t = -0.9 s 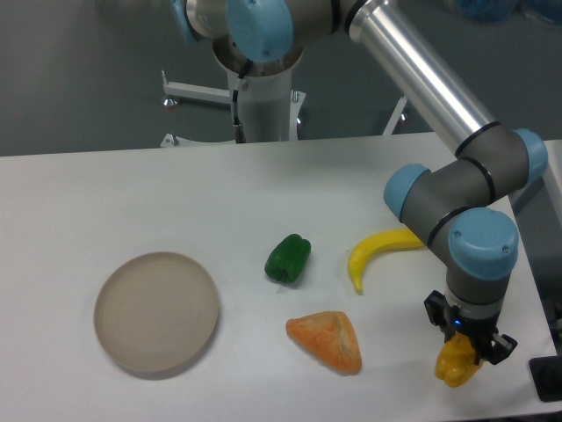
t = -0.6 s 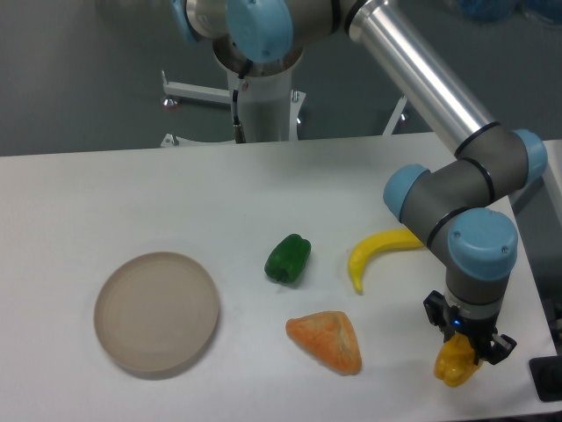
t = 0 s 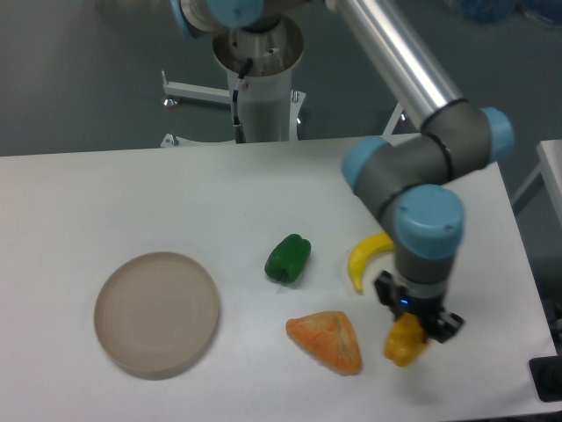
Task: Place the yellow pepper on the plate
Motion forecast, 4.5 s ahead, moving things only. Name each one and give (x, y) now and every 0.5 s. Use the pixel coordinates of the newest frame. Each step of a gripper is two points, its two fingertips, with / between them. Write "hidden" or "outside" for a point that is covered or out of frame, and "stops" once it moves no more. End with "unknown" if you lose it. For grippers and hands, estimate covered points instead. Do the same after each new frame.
yellow pepper: (407, 339) (299, 310) (208, 301) (163, 299) (153, 299) stops
gripper: (433, 337)/(410, 322) (315, 304)/(293, 291) (217, 290)/(196, 279) (174, 289)/(153, 279) (168, 290)/(147, 279) (173, 293)/(133, 272) (210, 298)/(168, 277) (314, 290)/(270, 266) (364, 287)/(321, 260) (378, 289)/(334, 263)

